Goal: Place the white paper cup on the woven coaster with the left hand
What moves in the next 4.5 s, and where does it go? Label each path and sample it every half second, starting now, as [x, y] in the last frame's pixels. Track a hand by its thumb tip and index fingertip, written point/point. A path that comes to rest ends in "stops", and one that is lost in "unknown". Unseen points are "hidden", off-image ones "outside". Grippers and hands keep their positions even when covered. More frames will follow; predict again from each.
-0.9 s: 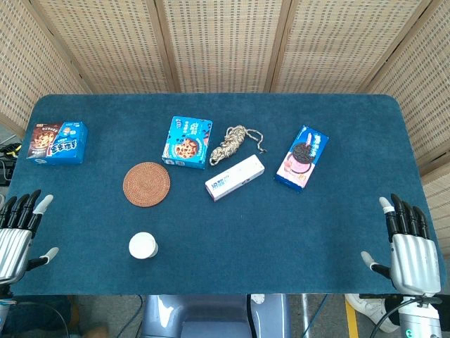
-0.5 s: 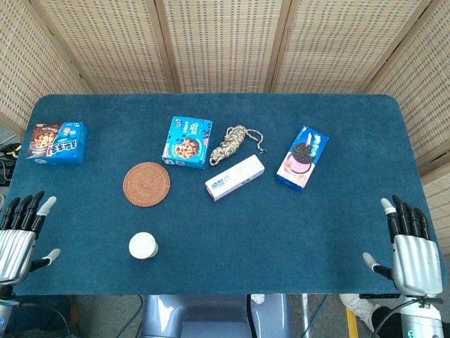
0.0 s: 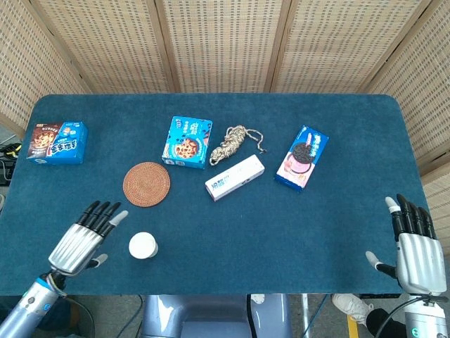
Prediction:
white paper cup: [143, 245] [143, 245] [143, 246] [139, 226] [131, 184] [140, 180] [141, 177] stops
left robot hand: [105, 256]/[127, 213] [134, 260]/[164, 225] [142, 261]/[163, 234] [141, 237]/[156, 208] [136, 194]/[143, 164] [142, 190]/[150, 162] [143, 189]/[151, 157] [133, 188]/[142, 149] [103, 194]/[107, 146] [71, 202]/[64, 151]

